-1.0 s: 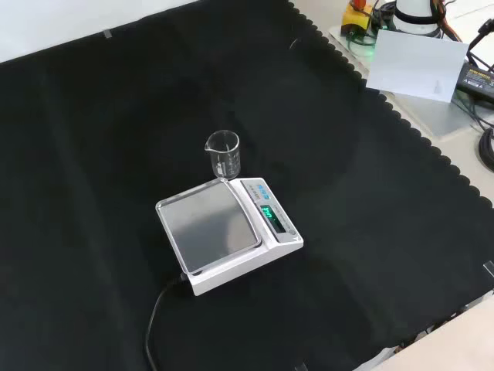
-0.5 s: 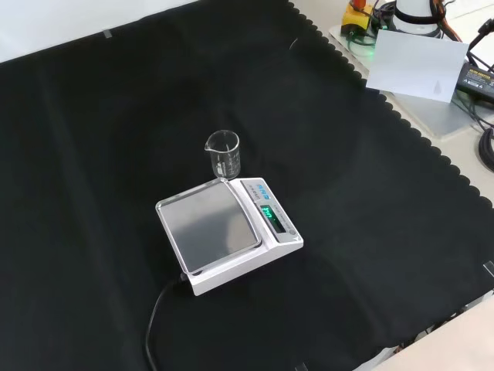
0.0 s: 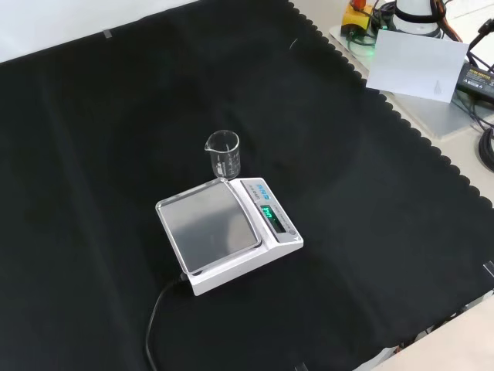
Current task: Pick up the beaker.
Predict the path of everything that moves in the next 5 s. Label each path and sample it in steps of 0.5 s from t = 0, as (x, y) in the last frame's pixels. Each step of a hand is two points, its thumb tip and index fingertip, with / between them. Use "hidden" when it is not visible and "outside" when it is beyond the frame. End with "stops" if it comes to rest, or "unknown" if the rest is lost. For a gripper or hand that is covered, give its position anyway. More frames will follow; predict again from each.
white five-fingered robot hand: outside outside (278, 59)/(209, 37) (269, 94)/(199, 77) (261, 112)/(190, 98) (262, 134)/(190, 126) (262, 146)/(191, 141) (262, 156)/(193, 153) (261, 163)/(195, 162) (256, 165)/(194, 166) (245, 161)/(198, 164)

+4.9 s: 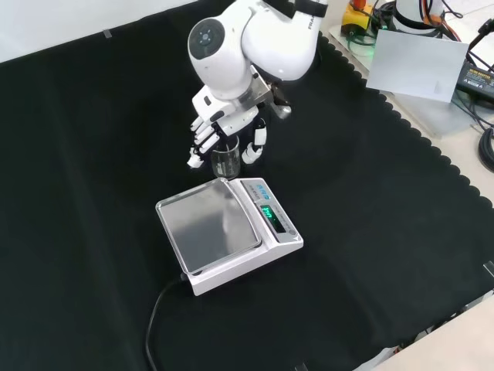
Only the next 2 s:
clear glass beaker: (225, 155) (227, 155) (226, 155) (217, 139) (212, 130)
white five-fingered robot hand: (246, 161)/(195, 165) (242, 160)/(211, 160) (242, 160)/(211, 159) (234, 145)/(202, 144) (230, 136)/(197, 134)

